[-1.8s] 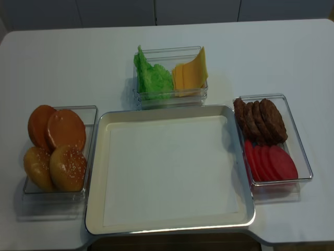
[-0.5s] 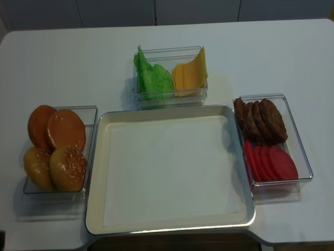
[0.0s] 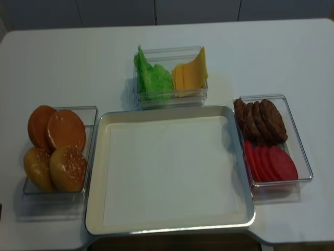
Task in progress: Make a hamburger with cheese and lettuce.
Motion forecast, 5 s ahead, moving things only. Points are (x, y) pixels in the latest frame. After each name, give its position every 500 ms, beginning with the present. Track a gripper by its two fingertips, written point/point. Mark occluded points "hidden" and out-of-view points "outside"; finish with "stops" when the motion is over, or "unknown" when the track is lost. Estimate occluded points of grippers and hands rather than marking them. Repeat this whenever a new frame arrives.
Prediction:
bottom bun half: (45, 129) (45, 129) (45, 129) (45, 129) (45, 129) (45, 129) (45, 129) (45, 129) (46, 128) (45, 126) (40, 117)
black robot gripper: outside outside outside outside (42, 117)/(17, 124) (41, 121)/(20, 128) (43, 122)/(25, 129) (43, 122)/(31, 129) (43, 123)/(35, 127) (41, 121)/(34, 124) (36, 111)/(29, 115)

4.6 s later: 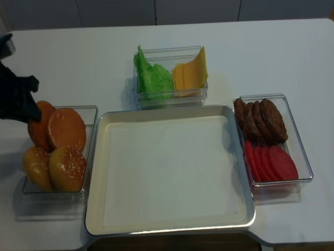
bottom bun half: (44, 126) (39, 114) (34, 103) (63, 102) (109, 111) (153, 126) (162, 134) (163, 136) (165, 139) (166, 141) (167, 150)
bottom bun half: (66, 132) (67, 135) (68, 138) stops
black robot gripper: (40, 120)/(33, 124) (35, 109)/(28, 113) (29, 98)/(23, 101) (58, 98)/(52, 99) (104, 121)/(101, 116) (151, 150)/(149, 141) (162, 161)/(160, 149) (164, 164)/(162, 152) (166, 167)/(163, 154) (167, 169)/(165, 157) (167, 177)/(166, 162)

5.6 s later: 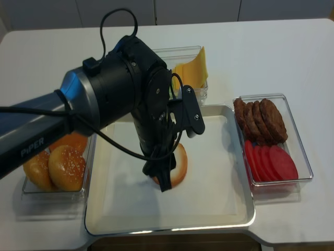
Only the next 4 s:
black robot gripper: (166, 190)/(169, 170) (166, 170)/(179, 161) (148, 153)/(164, 150) (115, 147)/(126, 144) (71, 206)/(63, 190) outside outside outside outside

